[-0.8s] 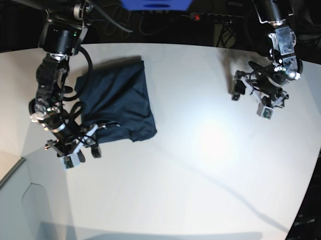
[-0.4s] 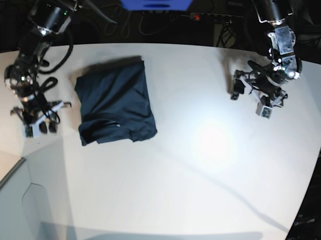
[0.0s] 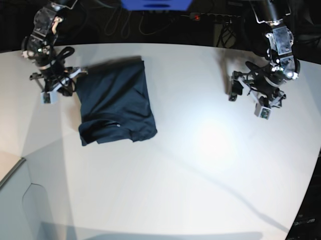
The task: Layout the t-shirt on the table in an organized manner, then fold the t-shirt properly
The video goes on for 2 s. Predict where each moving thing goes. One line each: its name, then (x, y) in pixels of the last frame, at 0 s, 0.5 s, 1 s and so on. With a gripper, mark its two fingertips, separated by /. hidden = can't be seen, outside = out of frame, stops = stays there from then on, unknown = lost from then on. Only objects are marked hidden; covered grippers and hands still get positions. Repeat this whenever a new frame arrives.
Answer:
dark navy t-shirt: (116, 102) (123, 106) stops
robot's left gripper: (255, 106)/(232, 99) (254, 101)/(230, 95) (244, 55)/(244, 55) (215, 14)/(215, 14) (223, 15)/(223, 15)
robot's right gripper: (69, 96)/(68, 96) (90, 75)/(89, 75) (68, 34)/(67, 34) (101, 8)/(100, 8) (101, 2)/(100, 2)

